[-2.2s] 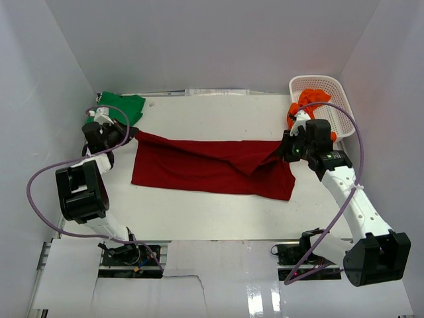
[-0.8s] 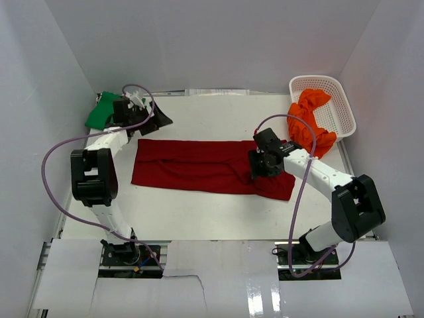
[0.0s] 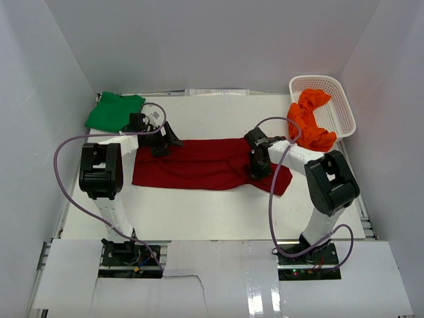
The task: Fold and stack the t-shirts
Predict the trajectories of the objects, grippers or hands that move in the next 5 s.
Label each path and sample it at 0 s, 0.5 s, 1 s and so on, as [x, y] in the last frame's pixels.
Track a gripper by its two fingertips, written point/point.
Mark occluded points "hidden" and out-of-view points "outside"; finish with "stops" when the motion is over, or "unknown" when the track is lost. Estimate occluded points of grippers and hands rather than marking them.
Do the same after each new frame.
dark red t-shirt: [213, 165] [207, 161] [218, 169] [222, 173] stops
robot's left gripper: [169, 154]/[182, 145] [170, 174]/[183, 163] [198, 204]/[213, 194] [210, 214]/[226, 204] [215, 169]/[230, 157] [206, 128]/[217, 118] [219, 114]/[227, 107] [216, 116]/[224, 110] [217, 115]/[224, 110] [215, 114]/[223, 109] [206, 97]/[215, 91]
robot's right gripper: [257, 179]/[257, 179] [262, 148]/[262, 148] [252, 126]/[255, 126] [245, 122]/[252, 124] [241, 112]/[252, 115] [245, 116]/[255, 119] [236, 133]/[245, 136] [236, 135]/[244, 137] [241, 143]/[243, 143] [240, 144]/[254, 148] [242, 152]/[257, 152]

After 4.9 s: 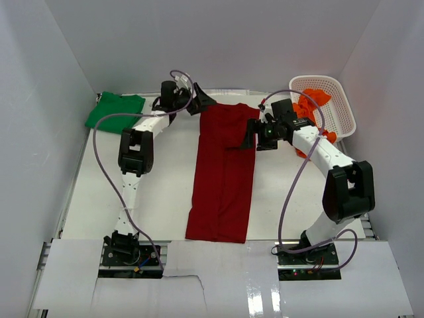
dark red t-shirt: [224, 173] [224, 173] [226, 164] [227, 157] stops
robot's left gripper: [208, 108]/[217, 102] [216, 102]/[223, 98] [217, 119]/[225, 114] [206, 106]/[214, 101] [199, 88]/[208, 82] [188, 172]/[201, 169] [194, 198]/[199, 199] [198, 207]/[204, 203] [192, 216]/[203, 209] [204, 221]/[212, 217] [211, 213]/[212, 213]
robot's right gripper: [241, 148]/[257, 149] [242, 147]/[242, 147] [241, 142]/[241, 142] [235, 129]/[241, 130] [239, 132]/[246, 132] [253, 198]/[265, 197] [256, 202]/[272, 202] [256, 203]/[271, 204] [255, 209]/[265, 211] [256, 209]/[260, 210] [257, 210]/[258, 210]

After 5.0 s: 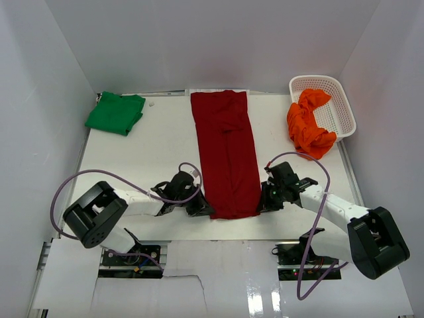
dark red t-shirt: [227, 155] [225, 147] [224, 136] [224, 131] [224, 129] [224, 129] [224, 129] [224, 129] [224, 129] [224, 129] [223, 156]
robot's left gripper: [213, 213]/[213, 213] [205, 200]/[205, 200] [206, 154]/[206, 154] [202, 141]/[202, 141] [204, 129]/[208, 127] [187, 147]/[203, 139] [193, 164]/[209, 157] [197, 159]/[209, 154] [198, 165]/[204, 163] [206, 161]/[206, 161] [199, 196]/[199, 196]
robot's right gripper: [257, 210]/[257, 210] [252, 184]/[252, 184] [245, 152]/[245, 152] [243, 133]/[243, 133] [241, 122]/[249, 123] [249, 144]/[262, 145] [249, 158]/[257, 159] [247, 159]/[253, 159] [247, 158]/[253, 159] [250, 160]/[250, 160] [249, 192]/[249, 192]

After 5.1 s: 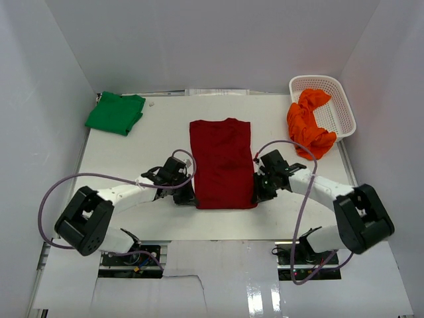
dark red t-shirt: [223, 164] [226, 161] [225, 149] [226, 146] [226, 141] [226, 141] [226, 141] [225, 139] [155, 116] [132, 104] [120, 95]
robot's left gripper: [198, 203]/[198, 203] [202, 177]/[202, 177] [194, 143]/[194, 143] [199, 122]/[199, 122] [187, 115]/[201, 106] [198, 134]/[212, 126] [194, 138]/[208, 132] [206, 131]/[206, 131] [133, 105]/[133, 105] [123, 89]/[123, 89] [105, 81]/[105, 81]
robot's right gripper: [252, 201]/[252, 201] [253, 185]/[253, 185] [254, 151]/[254, 151] [251, 130]/[252, 130] [253, 122]/[267, 124] [248, 139]/[261, 141] [248, 142]/[260, 145] [248, 143]/[260, 145] [247, 143]/[259, 146] [242, 145]/[254, 146] [238, 145]/[249, 146]

